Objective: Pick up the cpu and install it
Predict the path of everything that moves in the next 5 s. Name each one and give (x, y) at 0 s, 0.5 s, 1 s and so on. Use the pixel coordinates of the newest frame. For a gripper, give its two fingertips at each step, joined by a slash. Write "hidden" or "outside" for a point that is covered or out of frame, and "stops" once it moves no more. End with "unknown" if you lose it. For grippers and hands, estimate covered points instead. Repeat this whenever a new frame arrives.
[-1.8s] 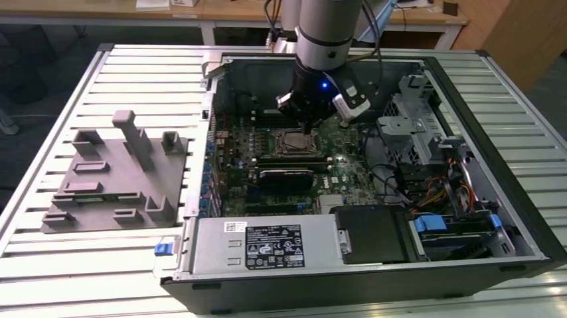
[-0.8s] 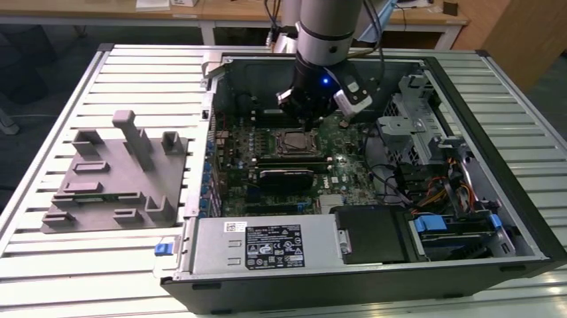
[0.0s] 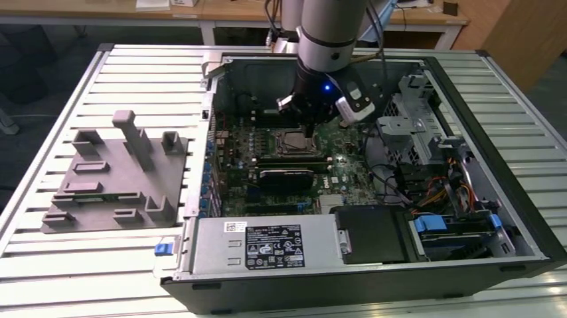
gripper: (307, 138)/(306, 138) (305, 140)/(305, 140) (305, 141)/(305, 141) (305, 141)/(305, 141) (305, 143)/(305, 143) (305, 144)/(305, 144) (305, 146)/(305, 146) (300, 146)/(299, 146) (295, 148)/(295, 148) (291, 149)/(291, 149) (287, 150)/(287, 150)

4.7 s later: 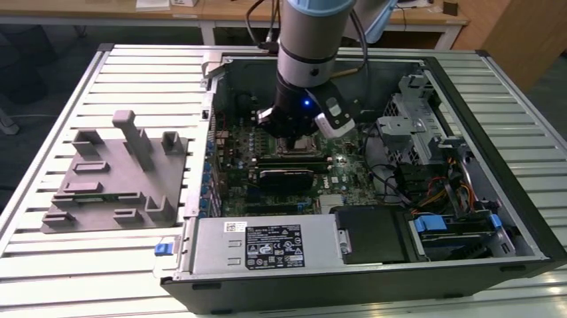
gripper: (289, 150)/(289, 150) (287, 151)/(287, 151) (286, 152)/(286, 152) (284, 156)/(284, 156) (283, 158)/(283, 158) (283, 157)/(283, 157) (282, 158)/(282, 158) (281, 161)/(281, 161) stops

